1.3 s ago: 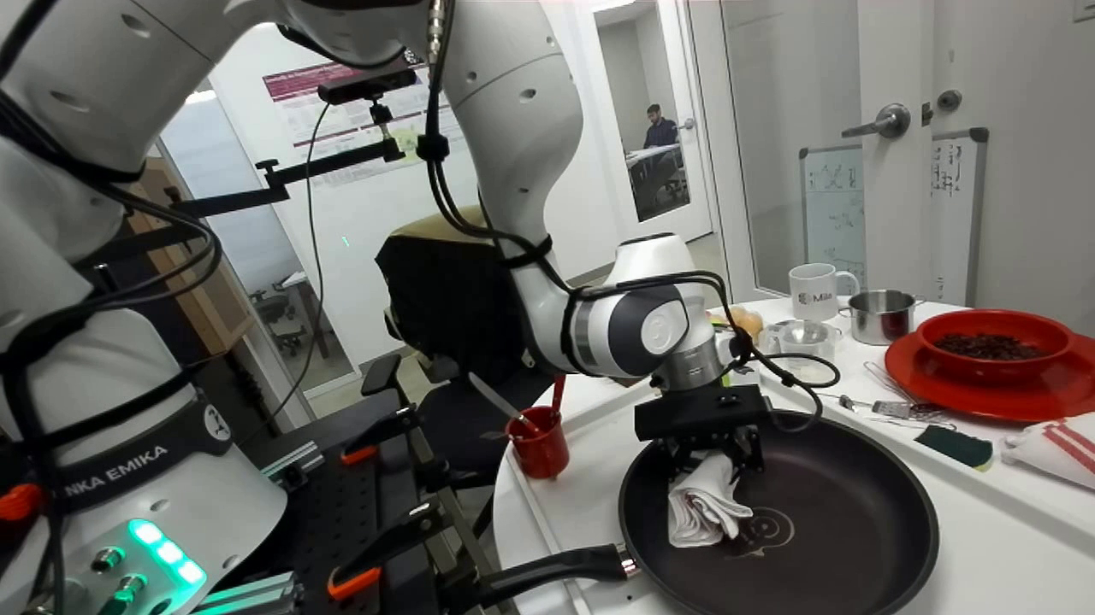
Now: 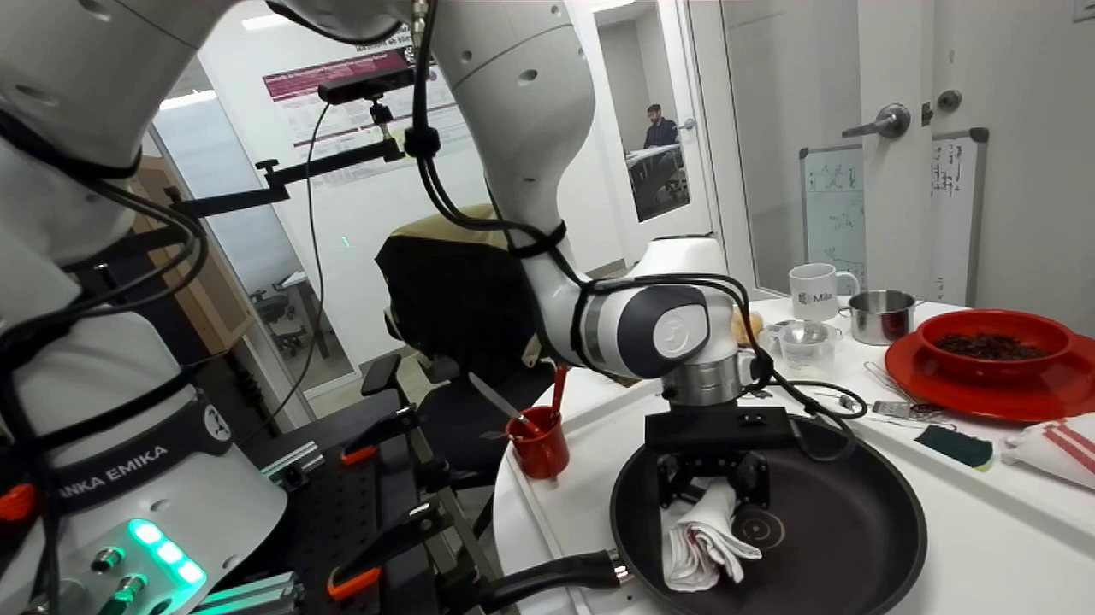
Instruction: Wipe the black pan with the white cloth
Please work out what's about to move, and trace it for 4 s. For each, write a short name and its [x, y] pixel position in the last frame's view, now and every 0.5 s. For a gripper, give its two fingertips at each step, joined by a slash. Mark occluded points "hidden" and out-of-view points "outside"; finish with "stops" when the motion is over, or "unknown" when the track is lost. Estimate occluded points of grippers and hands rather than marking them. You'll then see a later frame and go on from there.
white cloth: [707, 538] [732, 556] [746, 548] [721, 480] [697, 420] [656, 384] [635, 376] [644, 411] [647, 424]
gripper: [722, 528]/[718, 528] [753, 544]/[749, 544] [776, 537]/[772, 537] [734, 463]/[730, 463] [726, 409]/[723, 409] [674, 371]/[671, 370] [659, 366]/[656, 366] [667, 394]/[648, 390] [683, 395]/[637, 386]

